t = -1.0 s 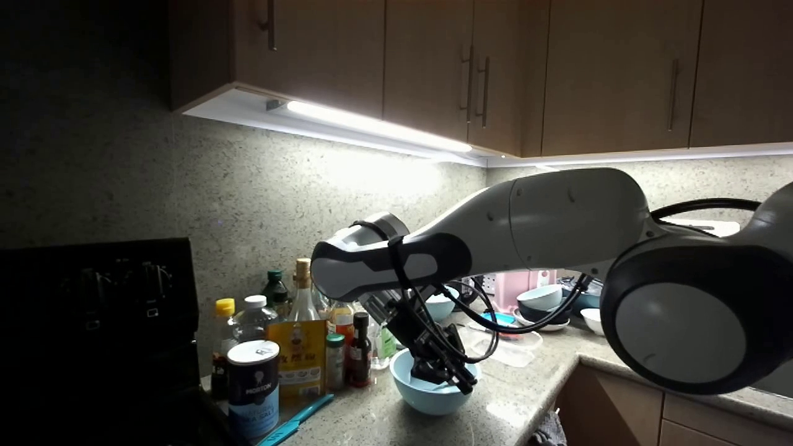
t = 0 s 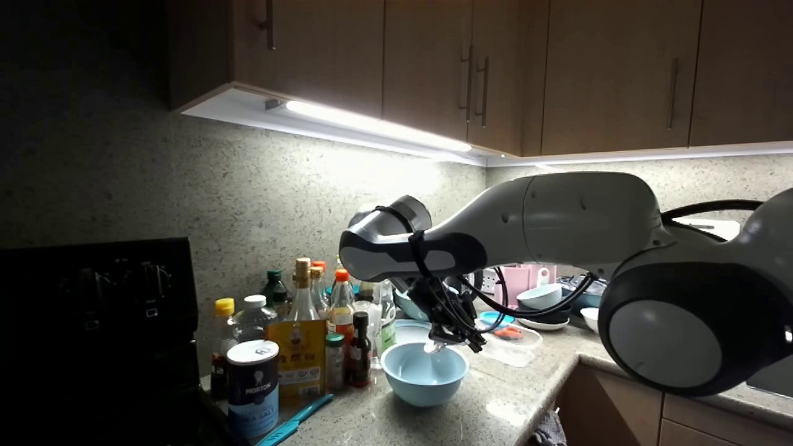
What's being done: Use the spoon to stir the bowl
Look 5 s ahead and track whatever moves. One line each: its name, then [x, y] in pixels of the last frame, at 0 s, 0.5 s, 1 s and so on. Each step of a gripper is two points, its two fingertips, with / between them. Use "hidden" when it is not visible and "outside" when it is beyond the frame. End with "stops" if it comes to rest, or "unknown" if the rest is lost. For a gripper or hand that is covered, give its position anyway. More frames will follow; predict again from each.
metal spoon: [451, 344] [459, 357] [446, 373] [437, 371] [444, 373] [451, 376] [446, 379] [431, 378] [421, 367] [419, 350] [441, 349]
gripper: [484, 345]/[481, 350] [494, 355]/[490, 360] [484, 369]/[480, 374] [474, 368]/[471, 372] [477, 360]/[474, 364] [499, 361]/[495, 365] [484, 379]/[481, 384] [465, 377]/[463, 383] [454, 367]/[452, 372] [452, 347]/[449, 352] [479, 346]/[476, 350]

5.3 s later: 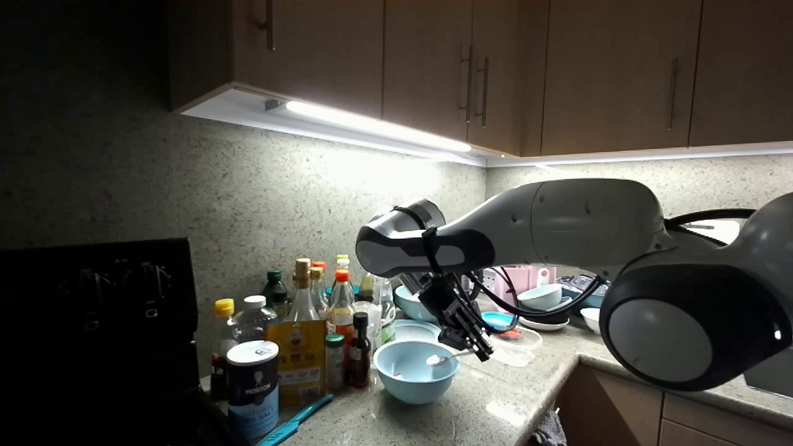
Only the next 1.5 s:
metal spoon: [455, 356] [447, 373] [439, 374] [435, 373]
gripper: [491, 355]/[488, 359] [485, 374]/[482, 379] [481, 371]/[473, 385] [475, 358]/[459, 384]

